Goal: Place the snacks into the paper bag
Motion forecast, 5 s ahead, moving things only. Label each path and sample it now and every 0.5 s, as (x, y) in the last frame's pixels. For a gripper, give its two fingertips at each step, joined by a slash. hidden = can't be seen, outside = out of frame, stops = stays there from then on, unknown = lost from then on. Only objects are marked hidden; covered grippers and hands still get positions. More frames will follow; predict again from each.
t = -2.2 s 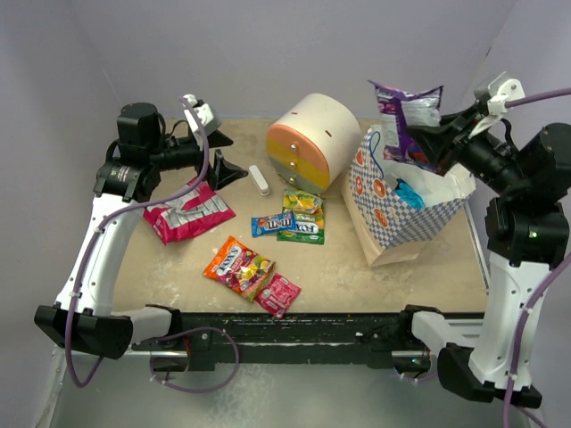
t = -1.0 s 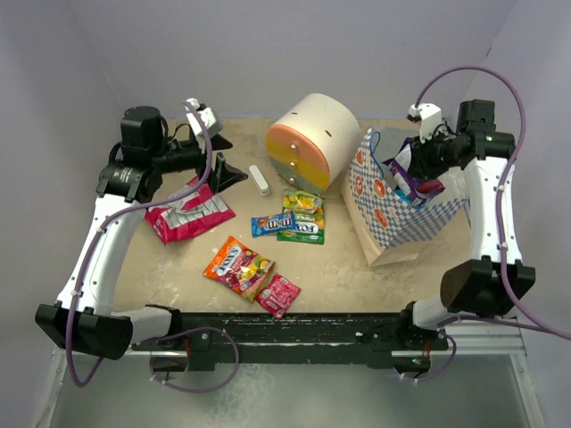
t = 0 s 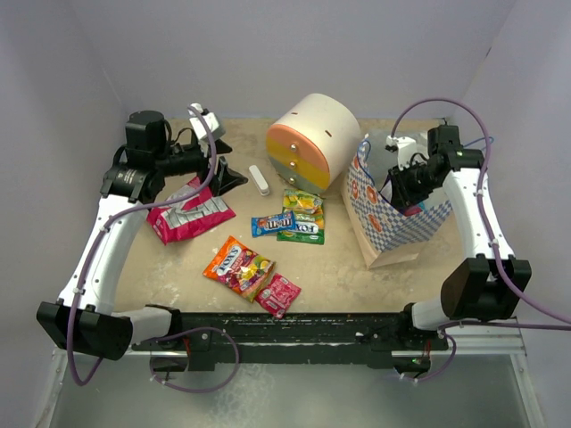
green Fox's candy bag: (302, 217) (302, 217) (302, 217) (302, 217) (302, 217) (302, 218) (303, 219) (296, 227) (297, 219) (291, 196) (266, 175)
blue M&M's packet: (273, 224) (273, 224) (273, 224) (273, 224) (273, 224) (273, 224) (272, 224) (264, 224) (252, 223) (246, 224) (246, 224)
robot's left gripper: (233, 149)/(248, 178) (229, 150)/(246, 177) (244, 170)/(259, 195) (265, 186)/(281, 203) (283, 197)/(302, 207) (287, 202)/(310, 212) (294, 207)/(304, 212) (294, 213)/(298, 217) (297, 207)/(299, 210) (290, 176)/(291, 179) (266, 155)/(267, 156)
robot's right gripper: (392, 206)/(398, 203) (396, 203)/(410, 196) (405, 180)/(427, 169) (411, 159)/(435, 150) (416, 161)/(443, 151) (417, 167)/(444, 157) (416, 168)/(443, 158) (412, 169)/(439, 158) (406, 169)/(432, 157) (397, 136)/(420, 120) (318, 129)/(329, 108)

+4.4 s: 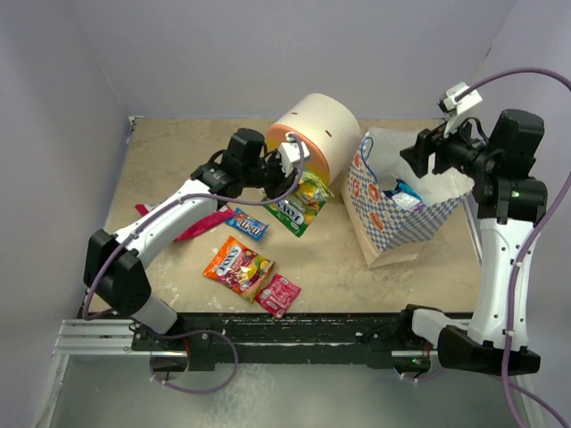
green Fox's candy bag: (298, 202) (273, 181) (256, 169) (253, 170) (255, 170) (271, 163) (384, 125) (421, 131) (422, 117) (441, 120) (420, 151)
robot's left gripper: (297, 185)/(298, 187) (272, 158)/(273, 160) (257, 152)/(257, 152) (256, 154)/(256, 154) (255, 153)/(255, 153) (241, 140)/(254, 162) (223, 130)/(244, 158) stops
robot's right gripper: (402, 150)/(425, 135) (344, 120)/(358, 100) (277, 162)/(284, 137) (272, 167)/(280, 146) (271, 162)/(272, 160) (286, 155)/(287, 152) (382, 111)/(385, 109) (445, 140)/(450, 138) (435, 125)/(440, 123) (462, 116)/(467, 115) (422, 174)/(426, 173)

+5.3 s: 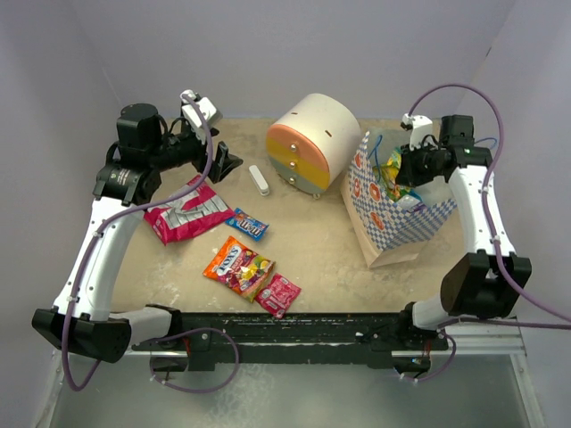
green Fox's candy bag: (401, 173) (393, 181) (385, 190) stops
robot's left gripper: (220, 132)/(242, 159) (219, 132)/(241, 159) (201, 131)/(229, 154) (211, 185)/(227, 212) (221, 233)/(230, 256) (236, 245)/(241, 268) (240, 252)/(242, 262) (238, 256)/(238, 256) (238, 229)/(239, 247) (249, 239)/(239, 267) (252, 256)/(241, 276)
robot's right gripper: (398, 180)/(401, 179) (393, 176)/(399, 174) (395, 161)/(416, 153) (397, 159)/(420, 147) (396, 164)/(419, 152) (395, 167)/(419, 154) (395, 168)/(419, 155) (395, 168)/(419, 155) (388, 161)/(410, 147) (388, 164)/(410, 149) (387, 167)/(408, 153)

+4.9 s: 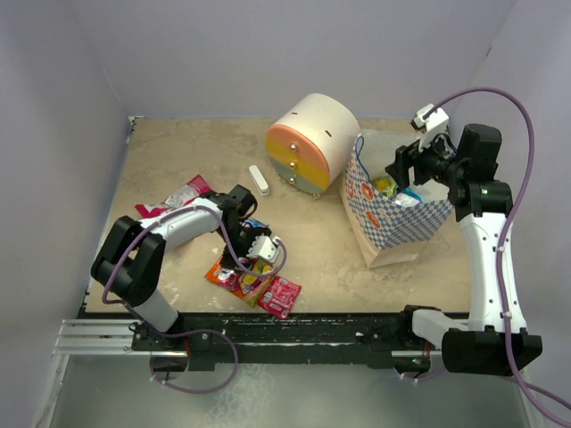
orange Fox's candy bag: (242, 274) (241, 275) (238, 274) (236, 274) (237, 273) (239, 270) (241, 246) (247, 197) (245, 169) (246, 165) (253, 168)
robot's left gripper: (254, 251)/(242, 274) (249, 262)/(242, 274) (244, 256)/(241, 265) (249, 247)/(244, 264) (257, 259)/(248, 282) (256, 269)/(256, 271) (260, 254)/(260, 254) (258, 184)/(258, 184) (252, 150)/(252, 150) (252, 146)/(252, 146) (252, 151)/(253, 153)
robot's right gripper: (387, 167)/(408, 153) (386, 168)/(408, 154) (379, 159)/(399, 143) (369, 159)/(388, 141) (369, 164)/(389, 145) (369, 166)/(389, 147) (366, 162)/(385, 143) (325, 148)/(337, 123) (272, 171)/(280, 145) (261, 169)/(269, 152) (266, 161)/(269, 157)

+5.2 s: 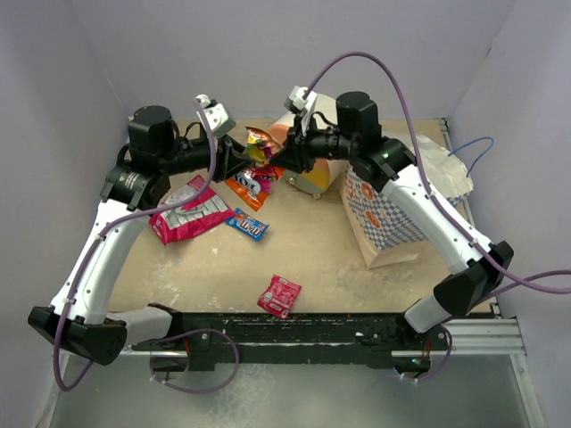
orange Fox's candy bag: (256, 169) (318, 142) (407, 122) (409, 161) (403, 171) (397, 181) (390, 189) (385, 191) stops
robot's left gripper: (250, 151)/(255, 160) (242, 144)/(255, 172) (239, 143)/(254, 173) (239, 143)/(253, 173) (239, 144)/(254, 174) (240, 146)/(254, 176) (240, 157)/(253, 187) (232, 183)/(244, 214) (243, 246)/(237, 276) (251, 226)/(246, 255) (249, 213)/(242, 240)
robot's right gripper: (270, 160)/(273, 155) (344, 125)/(348, 121) (421, 127)/(428, 124) (418, 163)/(424, 161) (397, 173)/(402, 171) (392, 179)/(397, 177) (389, 181)/(410, 173) (396, 174)/(427, 161) (394, 181)/(426, 167) stops

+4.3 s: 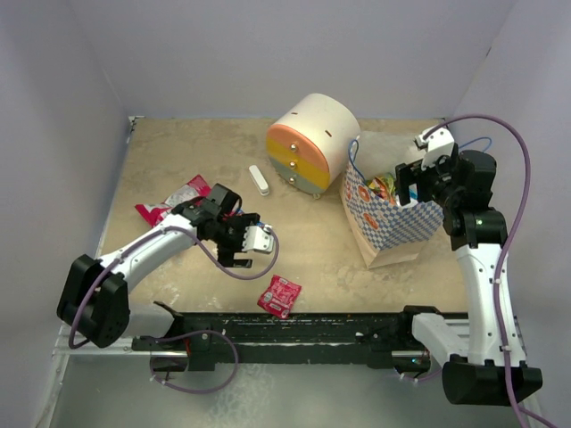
blue M&M's packet: (246, 224) (247, 225) (247, 226) (247, 227) (264, 199) (279, 219) (280, 223) (280, 223) (279, 222) (272, 213) (262, 196)
robot's left gripper: (247, 236)/(242, 265) (251, 219)/(244, 246) (249, 214)/(241, 237) (247, 222)/(243, 236) (258, 194)/(258, 211) (260, 161)/(264, 182) (263, 191)/(266, 214) (277, 205)/(277, 227) (280, 217)/(279, 231) (273, 221)/(273, 230) (258, 185)/(260, 193)
robot's right gripper: (396, 181)/(428, 168) (396, 182)/(427, 168) (395, 183)/(426, 170) (388, 183)/(417, 169) (370, 152)/(393, 128) (293, 161)/(301, 131) (312, 169)/(323, 136) (331, 171)/(345, 139) (333, 170)/(348, 139) (331, 169)/(345, 139) (307, 154)/(320, 129)

